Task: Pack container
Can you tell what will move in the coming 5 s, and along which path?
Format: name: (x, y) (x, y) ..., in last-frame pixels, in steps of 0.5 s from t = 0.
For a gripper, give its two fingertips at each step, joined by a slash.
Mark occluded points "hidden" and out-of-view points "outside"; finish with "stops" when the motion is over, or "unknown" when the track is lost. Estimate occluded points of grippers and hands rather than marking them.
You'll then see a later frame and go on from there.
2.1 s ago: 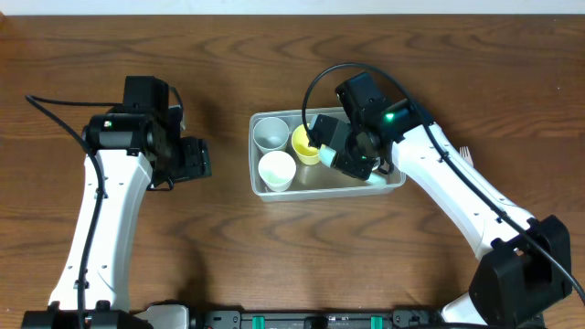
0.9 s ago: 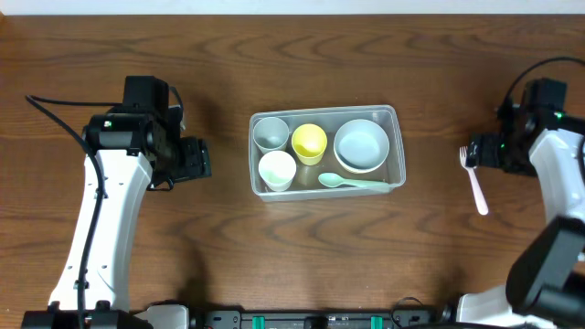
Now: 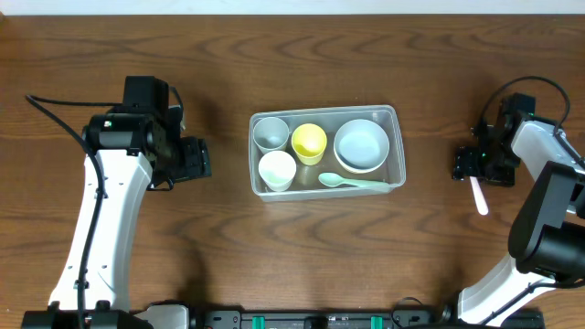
pale pink fork: (473, 180) (472, 180) (470, 181) (467, 178) (422, 124) (366, 139) (338, 176) (333, 186) stops
robot's left gripper: (173, 167)/(208, 162) (173, 167)/(208, 162) (173, 167)/(208, 162) (173, 167)/(208, 162) (173, 167)/(208, 162) (173, 167)/(208, 162) (173, 167)/(208, 162) (187, 148)/(232, 150) (201, 113)/(248, 118) (180, 119)/(232, 123) (156, 199)/(209, 203)
robot's right gripper: (458, 179)/(491, 184) (465, 180)/(482, 183) (468, 181)/(477, 182) (467, 179)/(471, 179) (429, 90)/(433, 88) (341, 149)/(343, 144) (340, 164)/(343, 157) (363, 106)/(390, 89) (417, 79)/(468, 74) (437, 80)/(495, 80) (454, 163)/(513, 174)

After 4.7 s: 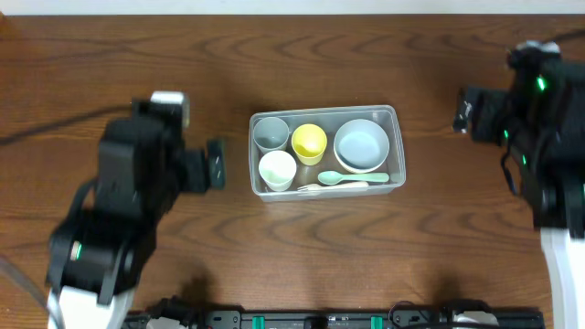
robot's left gripper: (163, 137)/(219, 142) (154, 206)/(207, 209) (154, 206)/(208, 209) (154, 206)/(208, 209) (154, 206)/(208, 209) (154, 206)/(208, 209) (154, 206)/(208, 209) (154, 208)/(208, 211) (141, 200)/(192, 195) (146, 187)/(196, 184) (147, 185)/(197, 183)
robot's right gripper: (453, 86)/(516, 91) (456, 179)/(514, 192) (453, 209)/(511, 222) (450, 211)/(507, 222) (434, 186)/(488, 187) (419, 184)/(472, 179) stops

